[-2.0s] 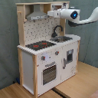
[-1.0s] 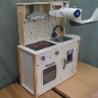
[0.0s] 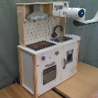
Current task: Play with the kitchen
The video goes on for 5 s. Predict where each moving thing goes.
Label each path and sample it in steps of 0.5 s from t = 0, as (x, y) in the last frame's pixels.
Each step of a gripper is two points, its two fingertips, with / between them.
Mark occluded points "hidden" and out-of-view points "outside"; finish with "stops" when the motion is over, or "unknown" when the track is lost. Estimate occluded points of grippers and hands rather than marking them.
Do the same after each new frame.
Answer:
white toy microwave door: (60, 9) (61, 9) (63, 9) stops
gripper: (56, 11)/(56, 11) (58, 11)/(58, 11) (60, 11)/(60, 11) (60, 11)/(62, 11) (59, 11)/(64, 10) (61, 9)/(66, 8) (61, 5)/(67, 3) (59, 3)/(66, 1) (57, 1)/outside outside outside

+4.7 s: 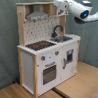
gripper: outside outside outside outside outside outside outside outside/(59, 2) outside/(57, 6) (55, 0)/(56, 8) (55, 3)/(55, 11)

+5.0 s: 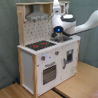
white toy microwave door: (63, 9) (63, 9) (63, 9) (63, 9) (63, 9) (63, 9) (63, 9) (64, 10) (65, 10) (67, 10) (69, 10)
gripper: (55, 3)/(55, 11) (54, 5)/(53, 13) (53, 5)/(52, 14) (53, 7)/(51, 15) (52, 11)/(52, 11) (53, 10)/(53, 10) (57, 9)/(57, 9) (60, 9)/(60, 9) (64, 9)/(64, 9) (66, 10)/(66, 10) (69, 10)/(69, 10)

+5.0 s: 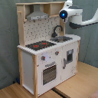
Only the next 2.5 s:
white toy microwave door: (69, 10) (70, 10) (72, 10) (73, 9) stops
gripper: (69, 10)/(69, 10) (71, 11)/(71, 11) (74, 11)/(74, 11) (75, 11)/(75, 11) (75, 11)/(75, 11) (76, 7)/(73, 15)

